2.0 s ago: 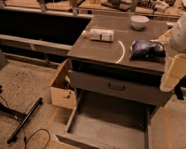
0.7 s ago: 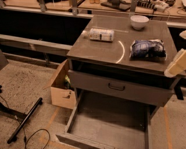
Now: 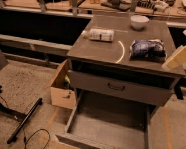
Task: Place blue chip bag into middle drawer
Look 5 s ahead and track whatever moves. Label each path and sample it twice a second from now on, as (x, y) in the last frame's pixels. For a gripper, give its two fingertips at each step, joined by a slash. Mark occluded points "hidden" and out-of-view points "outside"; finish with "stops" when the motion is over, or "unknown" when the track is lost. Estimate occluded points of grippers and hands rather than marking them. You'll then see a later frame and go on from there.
blue chip bag: (148, 49) (148, 49) (148, 49) (148, 49) (148, 49) (148, 50) (147, 51) (153, 57) (154, 65) (153, 73) (152, 81)
robot gripper with yellow fingers: (164, 68)/(184, 33) (160, 64)/(180, 31) (156, 61)/(177, 29) (153, 59)/(172, 31) (151, 60)/(167, 37) (152, 55)/(159, 43) (155, 54)/(158, 48) (165, 58)/(167, 53) (168, 65)/(170, 59) (167, 72)/(170, 65) (167, 79)/(169, 72)

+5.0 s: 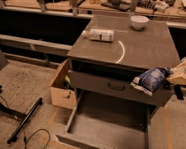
blue chip bag: (152, 81) (145, 92) (138, 104) (129, 114) (124, 115) (125, 116) (126, 118) (127, 115) (124, 115) (120, 116) (116, 118)
robot gripper with yellow fingers: (167, 79)/(169, 72) (160, 92)/(162, 86) (152, 106)/(155, 101) (142, 116)/(145, 111) (138, 117)/(141, 113) (137, 118)/(140, 114) (136, 121)/(139, 117) (135, 118)/(138, 115) (132, 118)/(134, 115) (127, 119)/(130, 117) (123, 121)/(125, 118)

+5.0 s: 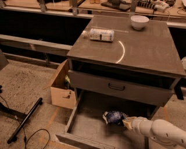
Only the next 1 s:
blue chip bag: (116, 118) (115, 122) (115, 127)
robot gripper with yellow fingers: (123, 121)/(125, 118) (119, 126)/(129, 117) (114, 130)/(133, 116)

